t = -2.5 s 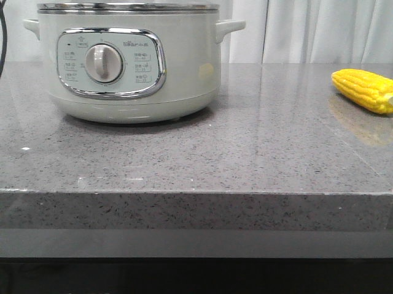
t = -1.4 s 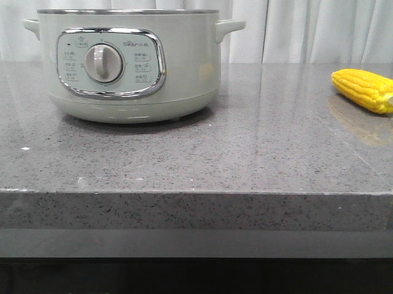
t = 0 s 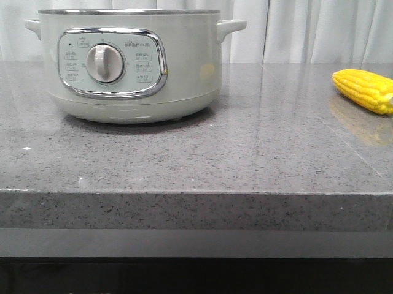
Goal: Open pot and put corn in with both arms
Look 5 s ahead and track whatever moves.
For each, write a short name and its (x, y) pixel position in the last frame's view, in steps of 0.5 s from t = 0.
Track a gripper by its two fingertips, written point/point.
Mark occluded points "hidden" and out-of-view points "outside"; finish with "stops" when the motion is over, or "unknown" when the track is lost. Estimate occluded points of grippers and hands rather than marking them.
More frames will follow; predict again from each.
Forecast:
yellow corn cob: (365, 91) (366, 91) (367, 87) (367, 69) hidden hidden hidden hidden hidden hidden hidden
robot's right gripper: outside (372, 64)/outside (354, 92)/(391, 91) (352, 50)/(381, 49) outside outside (138, 13)/(170, 17) outside outside outside outside

